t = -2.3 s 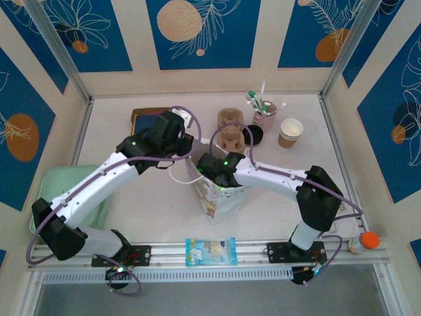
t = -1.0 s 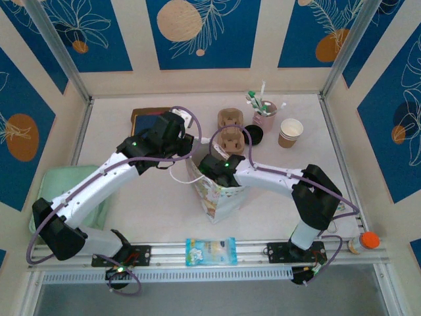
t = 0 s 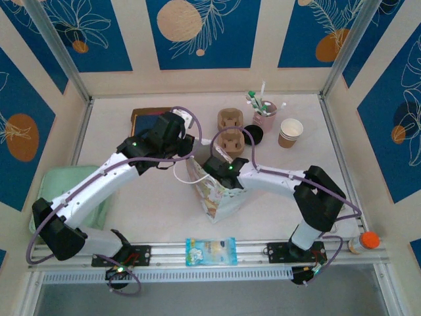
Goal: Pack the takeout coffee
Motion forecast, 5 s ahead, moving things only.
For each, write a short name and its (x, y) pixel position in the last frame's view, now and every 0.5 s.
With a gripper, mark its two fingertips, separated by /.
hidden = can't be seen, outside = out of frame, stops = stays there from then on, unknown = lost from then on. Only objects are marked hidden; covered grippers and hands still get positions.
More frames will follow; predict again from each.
patterned white paper bag: (218, 180) (216, 179) (216, 178) (214, 176) (213, 173) (212, 173) (213, 173) (213, 174) (214, 175) (216, 176) (218, 175)
brown cardboard cup carrier: hidden hidden hidden hidden (212, 171) (212, 171) (212, 171) hidden hidden (215, 180) (215, 179)
robot's left gripper: (187, 138)/(188, 138) (187, 137)/(188, 137) (186, 136)/(187, 137) (186, 136)/(187, 136) (186, 133)/(187, 133) (186, 133)/(187, 133) (184, 132)/(185, 132) (183, 132)/(185, 132) (181, 133)/(184, 134) (178, 135)/(186, 137) (176, 136)/(193, 140)
robot's right gripper: (215, 205)/(233, 201) (213, 204)/(231, 200) (212, 203)/(230, 200) (211, 202)/(229, 198) (207, 196)/(225, 193) (207, 196)/(224, 193) (206, 196)/(224, 192) (203, 196)/(225, 192) (204, 196)/(226, 191) (211, 200)/(234, 194) (212, 199)/(235, 193)

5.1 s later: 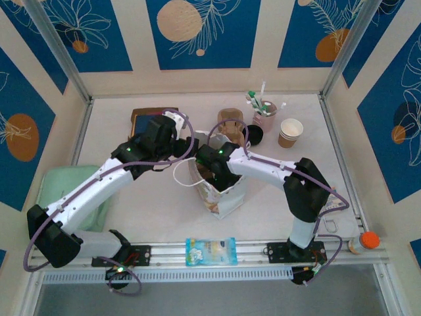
patterned white paper bag: (218, 175) (220, 171) (219, 168) (218, 165) (219, 176) (218, 178) stops
robot's right gripper: (212, 199)/(235, 193) (212, 195)/(236, 189) (211, 192)/(235, 185) (210, 191)/(234, 183) (208, 187)/(233, 180) (206, 185)/(232, 178) (207, 181)/(232, 174) (209, 179)/(235, 171) (211, 178)/(237, 170) (210, 175)/(236, 168) (211, 173)/(238, 165)

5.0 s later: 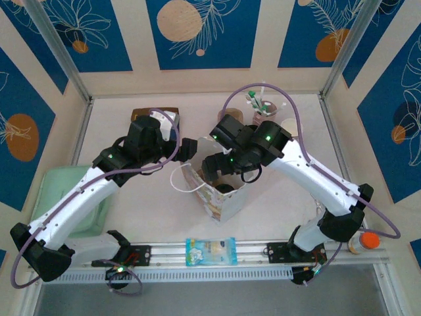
robot's left gripper: (170, 135)/(194, 142) (167, 135)/(191, 141) (161, 142)/(185, 147) (172, 164)/(191, 165) (184, 165)/(200, 163) (195, 150)/(211, 148) (198, 147)/(215, 145) (197, 142)/(214, 141) (186, 141)/(205, 142) (172, 140)/(193, 143) (163, 147)/(185, 149)
robot's right gripper: (211, 173)/(238, 165) (215, 169)/(242, 161) (226, 157)/(250, 150) (226, 151)/(240, 147) (231, 154)/(233, 153) (234, 156)/(235, 155) (236, 157)/(238, 157) (232, 158)/(248, 156) (233, 156)/(255, 153) (241, 150)/(264, 148) (253, 144)/(273, 144)

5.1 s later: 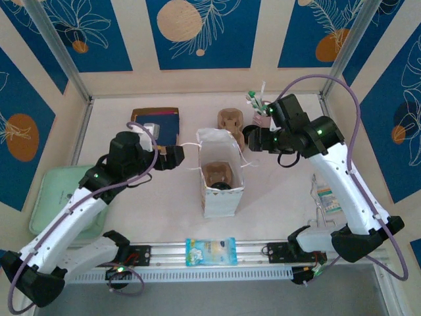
robot's left gripper: (161, 148)/(182, 149) (153, 150)/(167, 143) (157, 161)/(169, 152) (157, 165)/(170, 155) (157, 166)/(170, 156) stops
robot's right gripper: (255, 142)/(274, 143) (263, 139)/(280, 141) (269, 136)/(283, 138) (276, 124)/(287, 128) (279, 109)/(292, 114) (277, 104)/(288, 108) (278, 107)/(286, 110) (279, 108)/(284, 110) (278, 110)/(280, 110) (279, 109)/(280, 110) (281, 102)/(282, 103)

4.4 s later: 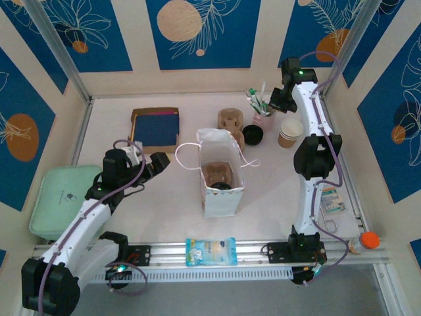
white paper-wrapped straw: (270, 115) (269, 110) (268, 106) (265, 100) (259, 97) (243, 104) (231, 130) (225, 144) (219, 151) (214, 152) (216, 157)
robot's left gripper: (156, 167)/(169, 158) (156, 168)/(168, 158) (155, 168)/(168, 159) (154, 167)/(167, 158) (154, 167)/(167, 159) (154, 167)/(168, 159) (156, 166)/(170, 160) (172, 163)/(188, 164) (176, 161)/(192, 164) (173, 161)/(190, 165) (171, 162)/(189, 166)
robot's right gripper: (278, 110)/(279, 110) (281, 103)/(282, 103) (282, 100)/(284, 100) (288, 91)/(289, 92) (285, 90)/(287, 90) (262, 102)/(263, 102) (251, 125)/(252, 125) (244, 140)/(246, 139) (233, 143)/(235, 143) (224, 144)/(225, 143) (220, 142)/(222, 141)

